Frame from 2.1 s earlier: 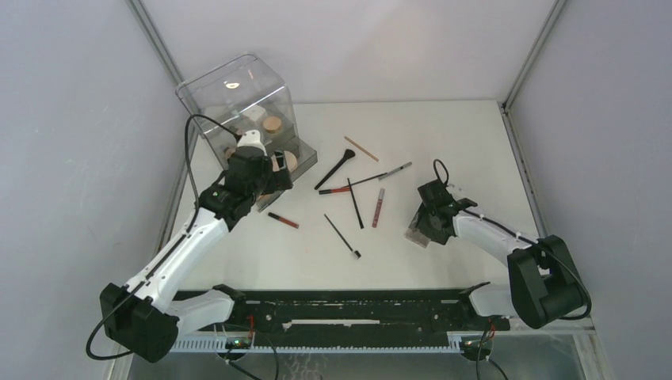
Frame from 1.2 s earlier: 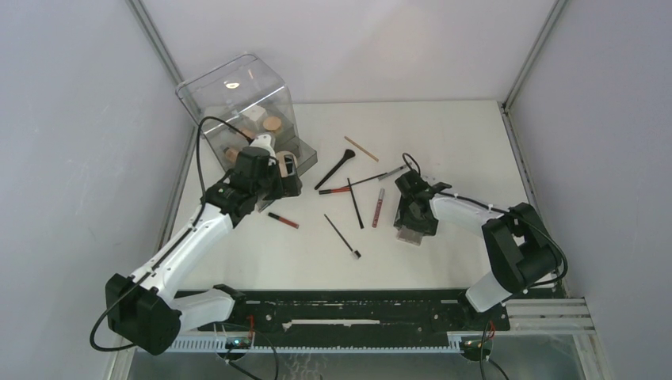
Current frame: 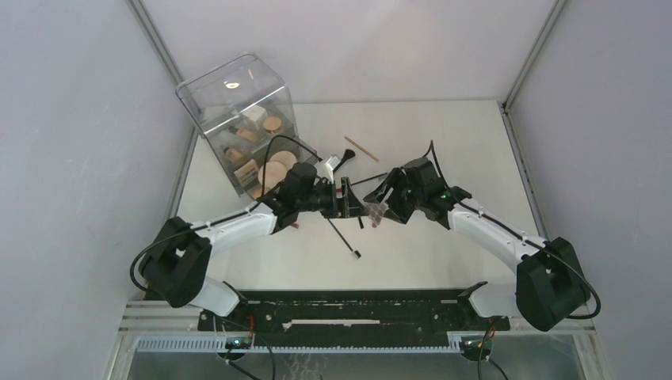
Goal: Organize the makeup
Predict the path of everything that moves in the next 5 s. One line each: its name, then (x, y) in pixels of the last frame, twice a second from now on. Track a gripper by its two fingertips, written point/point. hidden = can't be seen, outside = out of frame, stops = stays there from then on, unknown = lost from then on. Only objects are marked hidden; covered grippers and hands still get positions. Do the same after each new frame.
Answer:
small eyeshadow palette: (376, 212) (375, 212) (346, 194) hidden hidden hidden hidden hidden hidden hidden hidden
clear drawer with round compacts: (276, 172) (276, 172) (276, 172) (276, 172) (276, 172) (276, 172) (276, 172) (274, 170) (272, 168) (265, 160) (259, 152)
robot's left gripper: (353, 213)/(368, 213) (366, 209)/(367, 209) (341, 194)/(341, 194) (288, 148)/(288, 148) (278, 139)/(295, 147) (264, 146)/(281, 151) (301, 184)/(309, 188) (288, 176)/(294, 177) (292, 173)/(299, 175) (270, 171)/(276, 172) (279, 159)/(285, 160)
robot's right gripper: (366, 201)/(381, 214) (366, 201)/(381, 214) (395, 179)/(414, 195) (424, 183)/(444, 200) (424, 185)/(444, 202) (422, 186)/(442, 203) (419, 192)/(435, 205) stops

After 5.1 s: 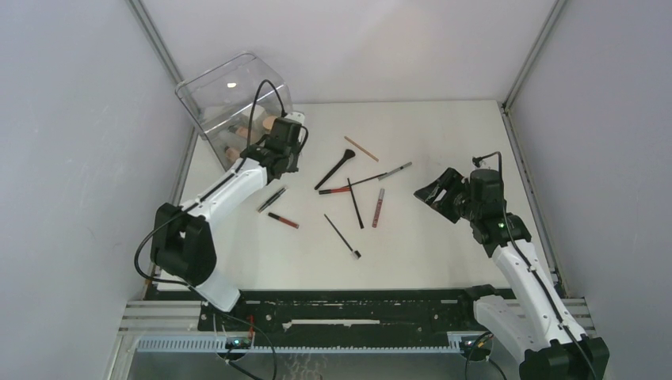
robot's left gripper: (282, 160)/(289, 162) (286, 174)/(292, 175) (263, 162)/(269, 163) (267, 146)/(276, 148) (269, 164)/(290, 163) (215, 147)/(241, 138) (218, 193)/(242, 183) (210, 200)/(236, 190) (208, 203)/(235, 196) stops
robot's right gripper: (417, 193)/(431, 203) (419, 193)/(434, 204) (422, 196)/(437, 207) (423, 199)/(439, 210) (418, 197)/(433, 207) (344, 195)/(356, 199) (287, 177)/(294, 182) (267, 163)/(274, 168) (271, 168)/(278, 173) stops

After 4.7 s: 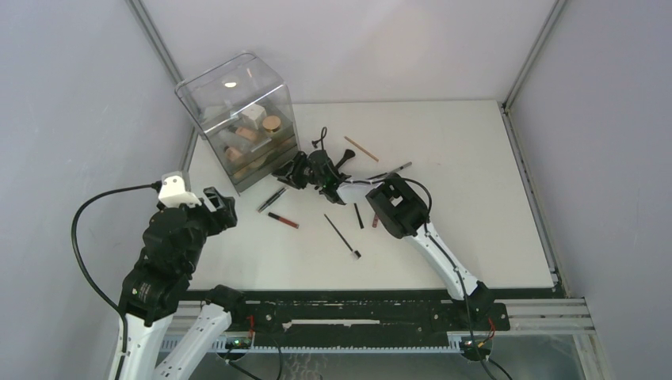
gray translucent drawer: (261, 163) (261, 163) (261, 162) (259, 161) (259, 160) (260, 161) (268, 170) (274, 178) (277, 179) stops
red lip gloss with black cap: (284, 220) (284, 220) (284, 220) (284, 220) (284, 220) (284, 220) (284, 220) (284, 221) (284, 228) (284, 234) (284, 234)
dark gray makeup pen: (272, 199) (272, 199) (272, 199) (272, 199) (272, 199) (272, 199) (273, 201) (278, 205) (281, 208) (285, 211) (286, 212)
robot's left gripper: (205, 204)/(232, 197) (204, 205)/(231, 199) (204, 205)/(231, 199) (203, 206)/(231, 199) (203, 206)/(231, 199) (203, 206)/(231, 199) (204, 205)/(232, 199) (208, 204)/(235, 198) (211, 204)/(238, 198) (220, 203)/(246, 196) (246, 229)/(266, 216)
robot's right gripper: (275, 172)/(280, 176) (272, 164)/(277, 169) (267, 158)/(272, 163) (267, 158)/(271, 163) (268, 160)/(272, 164) (269, 162)/(269, 162) (283, 174)/(283, 174) (292, 181)/(292, 181) (299, 186)/(299, 186) (316, 173)/(324, 180) (374, 192)/(391, 196)

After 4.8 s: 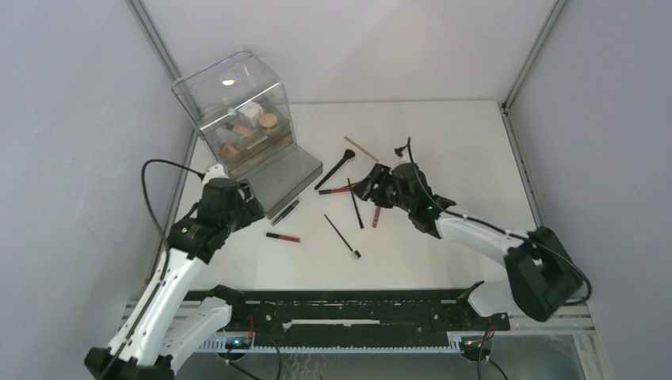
red lip gloss with black cap: (284, 236) (285, 230) (287, 224) (286, 222) (286, 222) (288, 224) (294, 237) (295, 240) hidden hidden hidden
robot's left gripper: (237, 217)/(260, 206) (259, 244)/(276, 230) (272, 247)/(284, 236) (275, 241)/(290, 229) (274, 233)/(292, 216) (272, 232)/(288, 216) (282, 232)/(288, 226) (289, 233)/(289, 233) (295, 183)/(295, 183) (264, 155)/(282, 159) (296, 174)/(302, 175)
robot's right gripper: (352, 188)/(367, 192) (393, 199)/(411, 204) (397, 206)/(414, 211) (395, 207)/(412, 211) (394, 208)/(411, 212) (394, 210)/(410, 214) (393, 212)/(409, 216) (390, 211)/(406, 215) (392, 210)/(408, 214) (398, 212)/(414, 217) (397, 213)/(413, 218)

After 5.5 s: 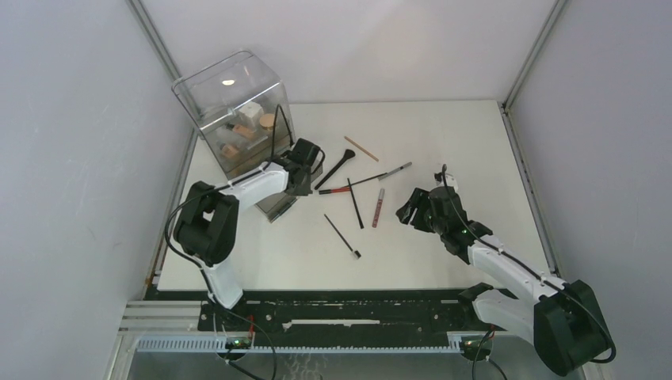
dark gray makeup pen: (282, 210) (282, 210) (282, 210) (286, 211) (301, 217) (294, 208) (272, 194) hidden (270, 190) stops
robot's left gripper: (298, 193)/(301, 193) (283, 194)/(286, 194) (281, 206)/(301, 206) (276, 205)/(297, 205) (305, 211)/(305, 212) (295, 192)/(295, 192) (250, 158)/(274, 169) (304, 176)/(329, 181) (322, 229)/(344, 226) (332, 239)/(344, 237) (339, 237)/(339, 237)

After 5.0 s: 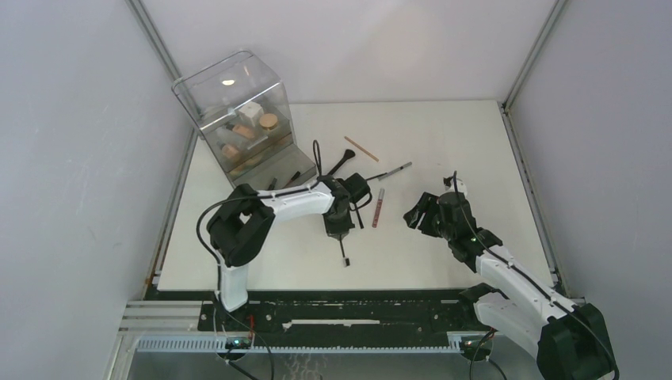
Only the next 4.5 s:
black eyebrow comb brush: (341, 241) (313, 204) hidden hidden hidden (275, 176) (275, 176) (275, 176) (275, 176) hidden
robot's left gripper: (339, 237)/(339, 237) (314, 196)/(314, 196) (269, 158)/(269, 158) (281, 155)/(295, 161) (340, 188)/(359, 189) (347, 207)/(363, 206) (354, 204)/(358, 203) (343, 183)/(343, 183) (289, 160)/(290, 161) (264, 153)/(280, 165)

